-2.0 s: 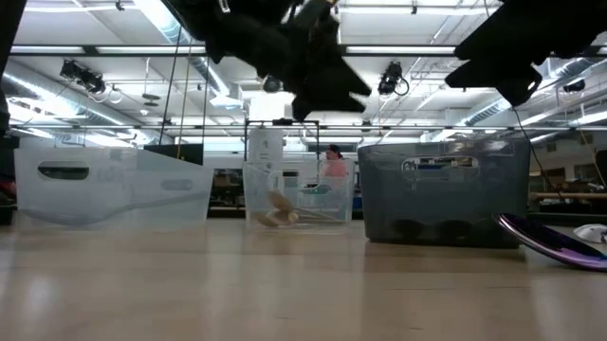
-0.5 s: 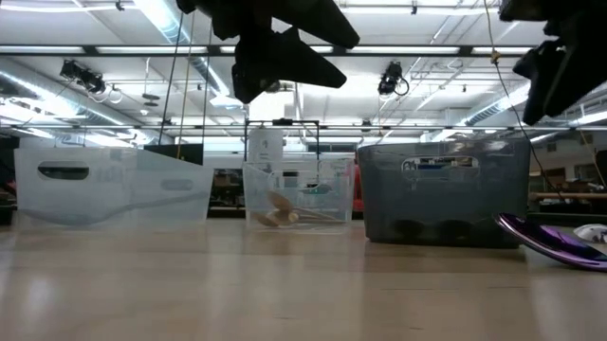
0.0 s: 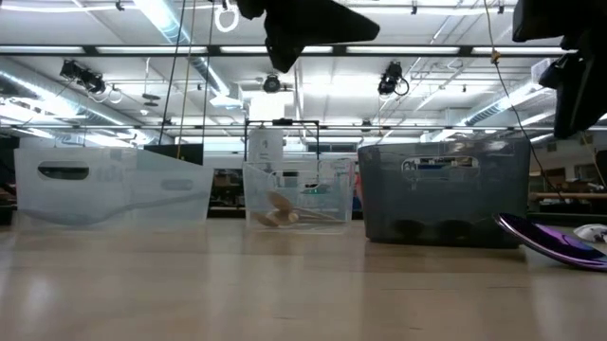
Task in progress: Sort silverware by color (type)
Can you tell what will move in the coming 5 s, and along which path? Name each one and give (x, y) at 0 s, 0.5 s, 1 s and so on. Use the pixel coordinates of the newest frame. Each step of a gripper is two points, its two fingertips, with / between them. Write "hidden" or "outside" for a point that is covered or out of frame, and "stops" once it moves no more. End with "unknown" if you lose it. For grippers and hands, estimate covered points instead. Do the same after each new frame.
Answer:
robot's left gripper: (378, 32)/outside (393, 29)/(400, 0) (393, 41)/(402, 18) (393, 39)/(402, 15) (395, 31)/(403, 5) (391, 40)/(399, 15) (386, 49)/(393, 25) (394, 34)/(397, 8) (420, 57)/(426, 33) (477, 59)/(494, 36) (499, 82)/(520, 61)
robot's right gripper: (573, 130)/(558, 139) (573, 152)/(562, 161) (501, 161)/(499, 159) (466, 165)/(466, 157) (452, 174)/(452, 164) (445, 172)/(447, 160) (442, 164)/(444, 154) (450, 128)/(451, 133) (479, 87)/(473, 106) (529, 57)/(515, 86) outside/(597, 56)

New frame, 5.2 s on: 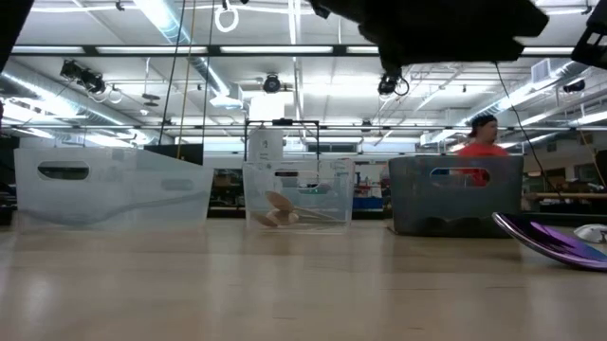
iridescent purple spoon: (561, 244) (561, 244) (561, 244) (561, 244) (561, 244) (561, 244) (561, 244) (561, 244) (557, 248) (544, 226) (526, 122)
robot's left gripper: (524, 46)/(550, 20) (540, 17)/outside (510, 63)/(534, 48) (495, 91)/(516, 79) (455, 145)/(464, 146) (392, 201)/(394, 208) (382, 208)/(383, 215) (354, 213)/(350, 222) (351, 214)/(347, 224) (335, 202)/(330, 211) (368, 155)/(365, 168)
robot's right gripper: outside outside outside outside/(602, 75) outside/(590, 85) outside/(601, 92) outside outside outside outside outside

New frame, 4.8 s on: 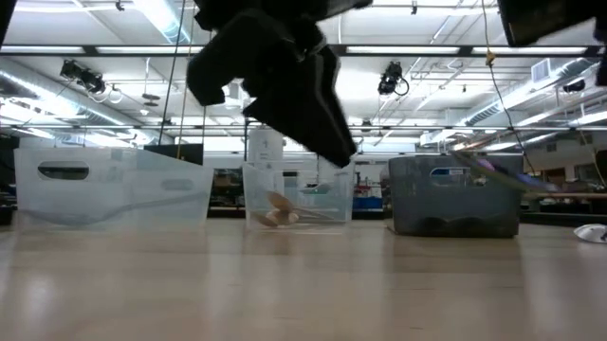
iridescent purple spoon: (536, 186) (512, 27) hidden hidden (404, 3) (408, 8) (404, 1) (410, 3) (413, 4) hidden (408, 10)
robot's left gripper: (354, 152)/(350, 163) (371, 121)/(370, 138) outside/(407, 7) outside outside outside outside outside/(406, 15) outside/(407, 11) (408, 1)/(408, 1) (403, 12)/(403, 12)
robot's right gripper: outside (554, 46)/(554, 47) outside outside (417, 2)/(417, 3) (430, 9)/(431, 10) outside outside outside outside outside

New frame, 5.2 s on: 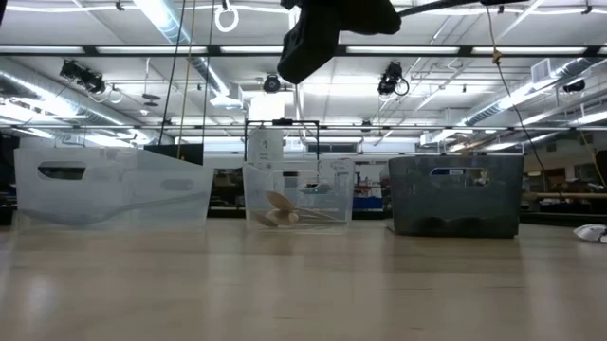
iridescent purple spoon: (408, 10) (346, 4) (275, 34) (209, 73) (195, 77) (182, 81) (165, 92) (146, 99) (139, 104) (142, 106) (150, 102)
robot's left gripper: (396, 22)/(396, 22) (347, 19)/(347, 19) (269, 50)/(269, 51) (204, 87)/(204, 87) (177, 102)/(177, 102) (172, 98)/(172, 99) (158, 106)/(158, 106) (142, 110)/(142, 110) (136, 116)/(136, 116) (141, 118)/(141, 118) (156, 112)/(156, 112)
robot's right gripper: outside outside/(483, 3) outside/(457, 3) (442, 4)/(443, 14) (440, 18)/(441, 26) (429, 13)/(431, 18) (436, 6)/(437, 13) (436, 4)/(437, 11) (435, 3)/(436, 10) (433, 2)/(434, 9) outside/(415, 3)

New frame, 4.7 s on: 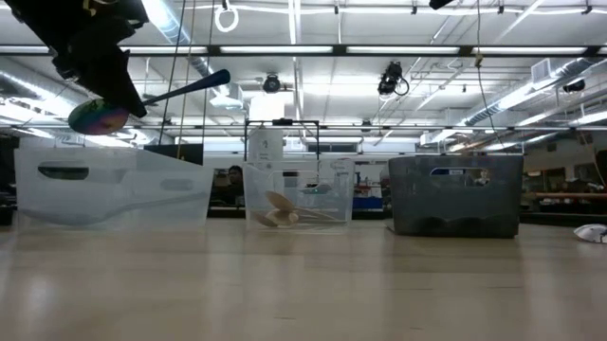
iridescent purple spoon: (144, 103) (154, 101) (146, 131) (127, 156) (117, 192) (114, 207) stops
robot's left gripper: (145, 114)/(145, 114) (158, 112)/(158, 112) (147, 145)/(147, 145) (136, 164)/(137, 163) (128, 177)/(129, 176) (133, 167)/(143, 163) (197, 93)/(201, 84) (225, 43)/(225, 29) (233, 52)/(233, 39) stops
robot's right gripper: (433, 2)/(434, 9) outside outside outside outside/(422, 0) outside/(422, 0) outside/(423, 2) (421, 3)/(424, 7) (450, 22)/(449, 30) (470, 19)/(467, 30) (539, 56)/(530, 66)

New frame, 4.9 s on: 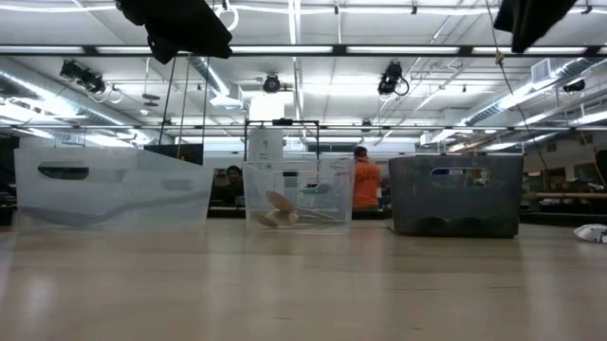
silver spoon: (594, 233) (594, 233) (594, 233) (594, 233) (594, 233) (594, 233) (588, 232) (578, 215) (563, 173) (529, 135) (496, 114)
robot's right gripper: (523, 40)/(516, 52) (574, 113)/(562, 116) outside/(584, 166) outside/(572, 191) outside/(578, 219) outside/(577, 237) outside/(601, 242) (591, 224)/(590, 224) (568, 178)/(568, 178) (533, 137)/(533, 137) (506, 116)/(506, 116)

